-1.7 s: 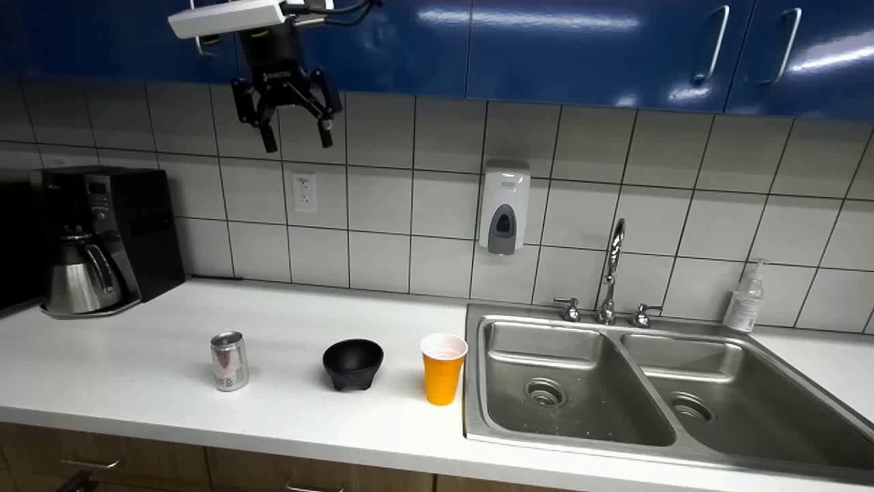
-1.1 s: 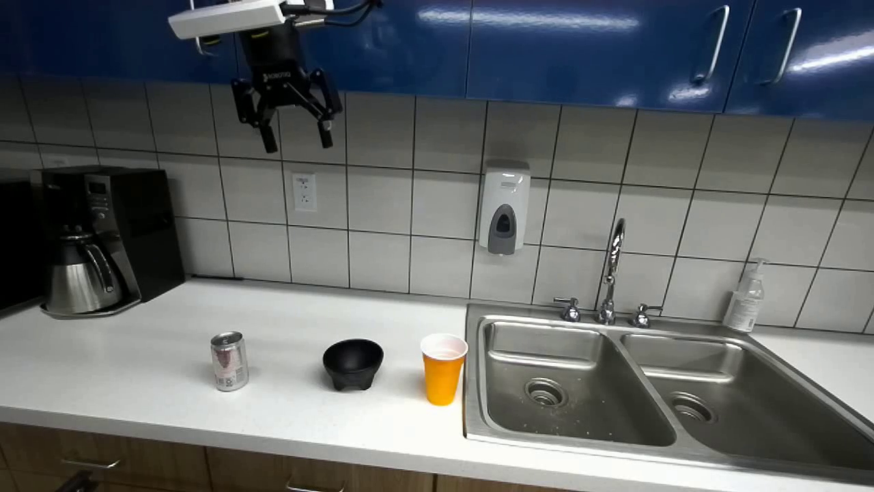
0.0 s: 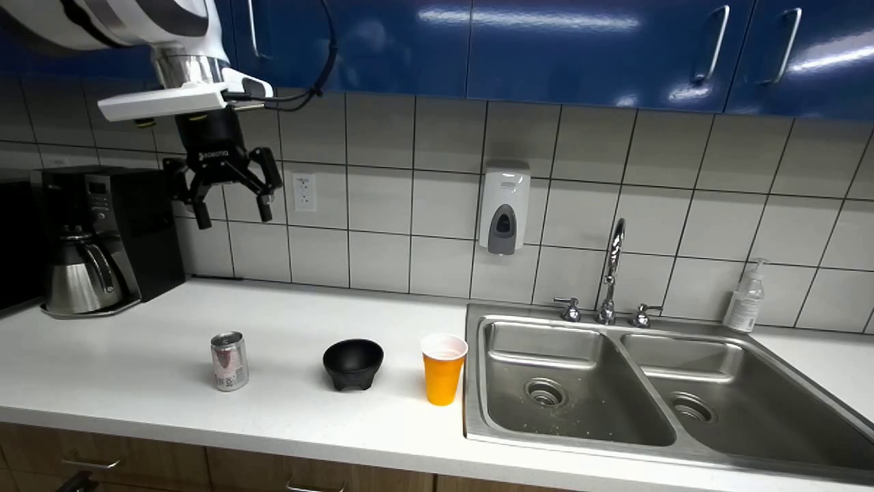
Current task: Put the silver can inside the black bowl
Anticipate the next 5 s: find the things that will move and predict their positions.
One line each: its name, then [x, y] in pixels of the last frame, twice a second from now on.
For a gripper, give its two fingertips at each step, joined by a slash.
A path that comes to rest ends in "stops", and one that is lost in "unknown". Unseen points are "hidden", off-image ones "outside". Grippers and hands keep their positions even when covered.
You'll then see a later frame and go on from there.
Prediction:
gripper: [268, 219]/[210, 227] [253, 250]/[195, 258] [243, 285]/[187, 293] [237, 303]/[184, 309] [237, 315]/[186, 322] [244, 326]/[196, 334] [246, 333]/[197, 340] [247, 333]/[200, 340] [251, 339]/[204, 346] [251, 347]/[204, 354] [245, 354]/[197, 363]

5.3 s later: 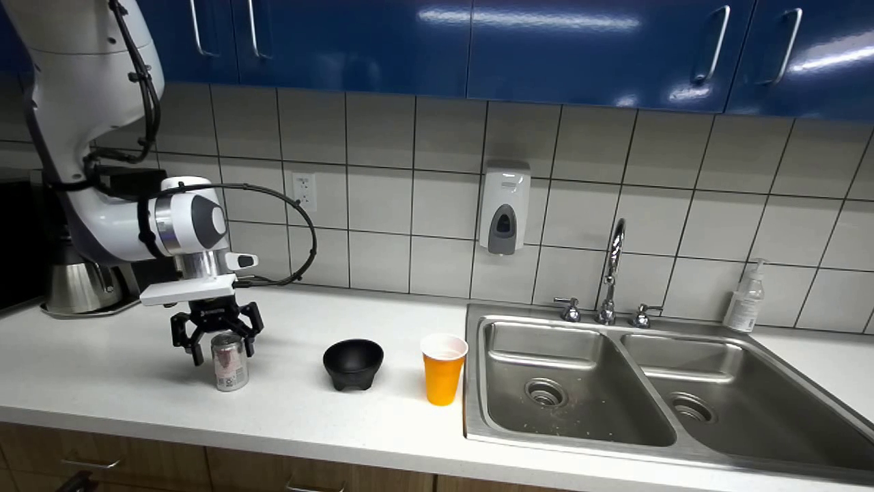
silver can: [229, 361] [229, 361] [229, 361] [230, 361] [239, 346] [262, 324] [295, 317] [332, 327] [348, 340] stops
gripper: [249, 355]/[201, 364] [251, 355]/[203, 365] [251, 355]/[204, 365] [248, 359]/[216, 367] [257, 347]/[226, 354] [276, 323]/[244, 329] [313, 319]/[282, 324] [349, 328]/[320, 333] [363, 341]/[336, 346] [369, 347]/[343, 351] [367, 350]/[341, 352]

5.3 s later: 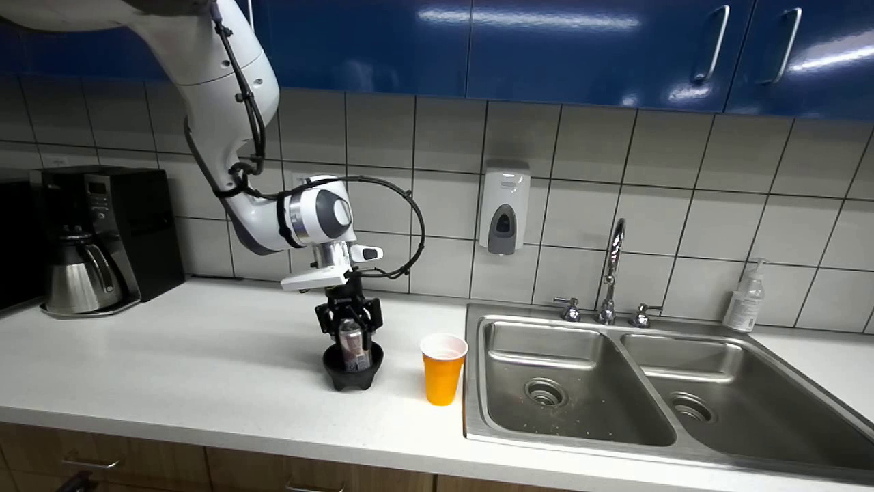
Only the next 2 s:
gripper: [369, 350]/[343, 352] [368, 351]/[343, 352] [365, 351]/[340, 352] [367, 351]/[338, 352] [365, 335]/[329, 337]

